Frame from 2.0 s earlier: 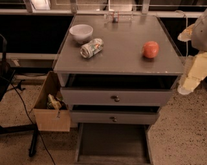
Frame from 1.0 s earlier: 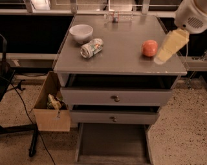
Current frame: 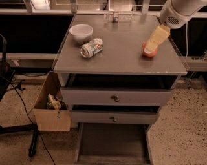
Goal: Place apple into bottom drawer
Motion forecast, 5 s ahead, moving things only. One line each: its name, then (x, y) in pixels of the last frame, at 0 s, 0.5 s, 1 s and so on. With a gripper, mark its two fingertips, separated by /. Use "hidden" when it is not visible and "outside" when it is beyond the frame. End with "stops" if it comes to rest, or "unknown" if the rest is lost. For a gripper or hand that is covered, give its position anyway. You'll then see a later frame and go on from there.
robot gripper: (147, 52)/(147, 50) (146, 49)/(145, 49) (144, 47)/(143, 49) (144, 49)/(144, 50) (145, 52)/(144, 50) (145, 55)/(144, 51) (143, 57)/(143, 51) (141, 58)/(142, 50) (141, 57)/(142, 50) (142, 57)/(143, 49) (146, 58)/(146, 49)

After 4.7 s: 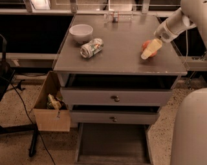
red apple: (149, 49) (149, 48) (149, 46) (150, 46) (150, 45) (154, 49) (158, 53) (160, 60) (162, 68) (163, 77) (162, 89)
robot gripper: (143, 57)/(144, 49) (146, 57)/(146, 48) (146, 53)/(146, 46) (147, 53)/(146, 46) (147, 53)/(147, 45) (152, 58)/(151, 48) (157, 63)/(156, 51) (159, 71)/(157, 58) (160, 79)/(159, 65) (161, 88)/(160, 73) (161, 101)/(160, 85)

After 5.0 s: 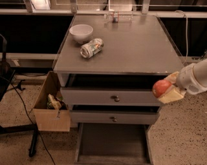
red apple: (162, 89) (162, 95) (161, 100) (159, 107) (155, 116) (153, 121) (151, 124) (149, 129) (144, 135) (143, 135) (141, 136)
robot gripper: (161, 101)/(160, 85) (160, 107)/(159, 90) (159, 111)/(158, 94) (157, 119)/(156, 101) (154, 127)/(153, 109) (153, 132)/(150, 113) (152, 134)/(149, 116) (149, 139)/(147, 121) (143, 144)/(142, 128) (143, 144)/(141, 128) (140, 144)/(139, 129)

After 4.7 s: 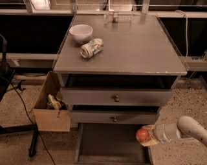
red apple: (143, 136) (140, 136) (137, 137) (135, 139) (133, 140) (130, 140) (128, 140) (126, 140) (126, 141) stops
robot gripper: (142, 144)/(141, 128) (139, 144)/(138, 129) (136, 145)/(136, 130) (134, 146)/(134, 132) (131, 147)/(132, 133) (129, 147)/(130, 133) (127, 147)/(128, 133) (125, 147)/(126, 133) (125, 148)/(125, 134) stops

